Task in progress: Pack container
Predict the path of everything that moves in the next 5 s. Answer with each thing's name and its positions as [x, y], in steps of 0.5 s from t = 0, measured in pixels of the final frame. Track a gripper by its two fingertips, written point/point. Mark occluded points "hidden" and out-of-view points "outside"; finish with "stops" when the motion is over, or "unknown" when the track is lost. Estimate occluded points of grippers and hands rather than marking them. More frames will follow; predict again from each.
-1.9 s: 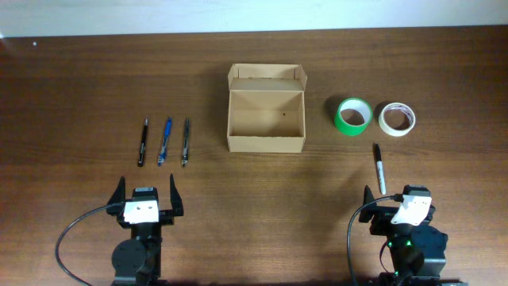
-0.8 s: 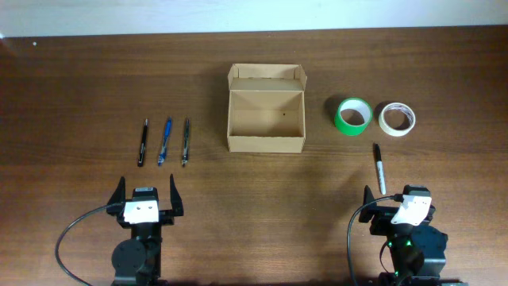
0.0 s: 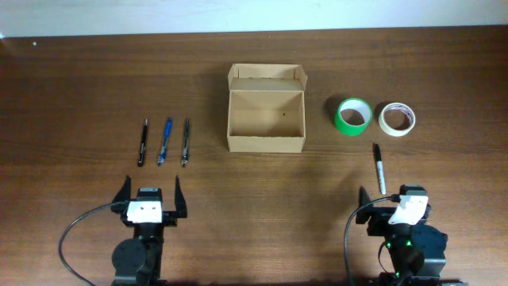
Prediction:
green tape roll: [353, 117] [353, 117] [353, 117] [353, 117] [354, 118] [355, 119] [345, 117] [287, 100] [258, 102] [254, 116] [252, 120]
robot's left gripper: [132, 177]/[176, 177] [136, 187]/[179, 187] [126, 108]/[170, 110] [122, 107]/[159, 103] stops
robot's right gripper: [362, 189]/[402, 189] [346, 191]/[384, 179] [359, 121]/[400, 111] [352, 101]/[379, 113] [357, 116]/[382, 130] [362, 120]/[379, 130] [364, 131]/[365, 132] [320, 80]/[320, 79] [271, 95]/[271, 95] [266, 113]/[267, 113] [262, 121]/[272, 115]

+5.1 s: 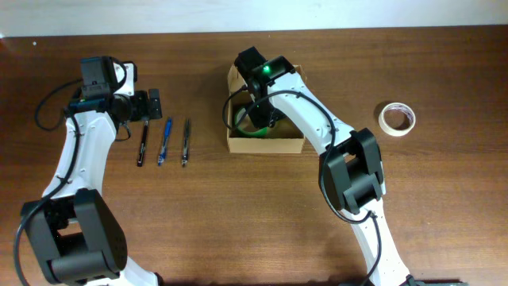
white masking tape roll: [397, 119] hidden [397, 119] [397, 119] [393, 105] [384, 68] [361, 48] [281, 95] [251, 112] stops
robot's right gripper: [263, 122]/[274, 117] [313, 48]/[337, 41] [433, 111]/[452, 123] [405, 117]/[416, 131] [396, 124]/[406, 138] [396, 134]/[396, 134] [350, 40]/[351, 40] [265, 105]/[266, 105] [265, 109]/[265, 109] [267, 104]/[267, 104] [258, 113]/[271, 107]

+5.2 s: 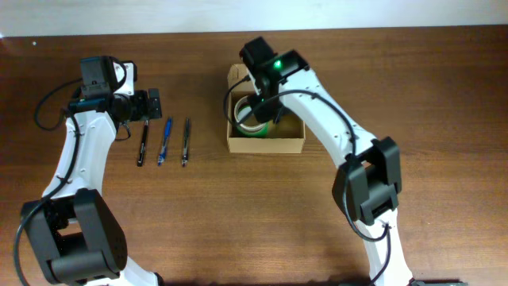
white marker with black cap: hidden hidden [379, 168] [379, 168] [379, 168] [379, 168] hidden hidden hidden hidden [266, 130]
robot's right gripper: [264, 114]/[278, 108] [358, 35]/[383, 32] [422, 138]/[451, 147] [376, 171]/[396, 175] [377, 168]/[395, 170] [370, 169]/[384, 170] [375, 168]/[376, 168] [371, 117]/[371, 117] [276, 78]/[276, 78] [263, 112]/[263, 112] [262, 130]/[262, 130]

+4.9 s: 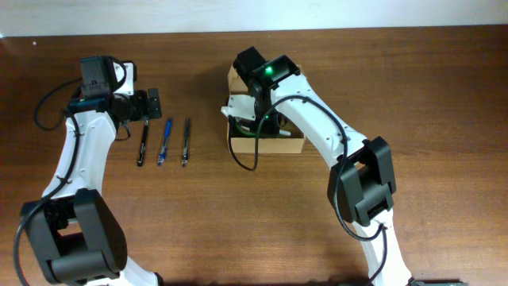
black pen: [143, 143] [143, 143] [143, 143] [143, 143] [143, 143] [143, 143] [143, 143] [145, 106] [147, 67] [221, 98] [274, 122]
robot's left gripper: [120, 108]/[157, 104] [120, 108]/[157, 104] [120, 108]/[157, 104] [104, 107]/[147, 104] [108, 112]/[146, 113] [130, 138]/[156, 139] [135, 149]/[159, 149] [146, 149]/[146, 149] [146, 73]/[146, 73] [265, 99]/[265, 99] [260, 137]/[260, 137]
robot's right gripper: [264, 130]/[264, 129] [261, 138]/[265, 121] [312, 71]/[342, 41] [458, 67]/[505, 85] [470, 75]/outside stops

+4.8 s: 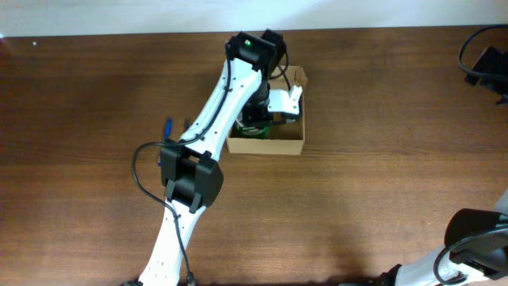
blue pen: [164, 141] [164, 141] [164, 141] [164, 141] [164, 141] [163, 141] [170, 106] hidden [263, 105] [266, 117] hidden
robot's left gripper: [262, 127]/[262, 127] [258, 130]/[260, 141] [211, 41]/[232, 67] [144, 115]/[168, 118] [155, 137]/[175, 140] [164, 143]/[172, 144] [157, 102]/[158, 102] [230, 73]/[230, 73] [257, 108]/[257, 108] [264, 118]/[264, 119] [266, 122]/[266, 122]

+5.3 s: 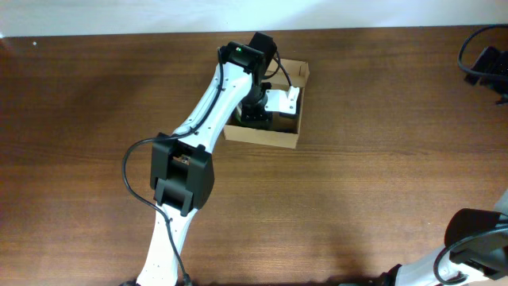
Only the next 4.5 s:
dark gray pen: hidden hidden [186, 142] [186, 142] [183, 132] [178, 108] [209, 96] [258, 97] [272, 115] hidden
robot's left gripper: [268, 116]/[268, 129] [262, 85]/[264, 103] [161, 80]/[182, 92] [171, 125]/[189, 127] [178, 143]/[192, 144] [183, 138]/[184, 138] [201, 16]/[202, 16] [265, 87]/[265, 87] [266, 115]/[266, 115] [265, 120]/[264, 126]

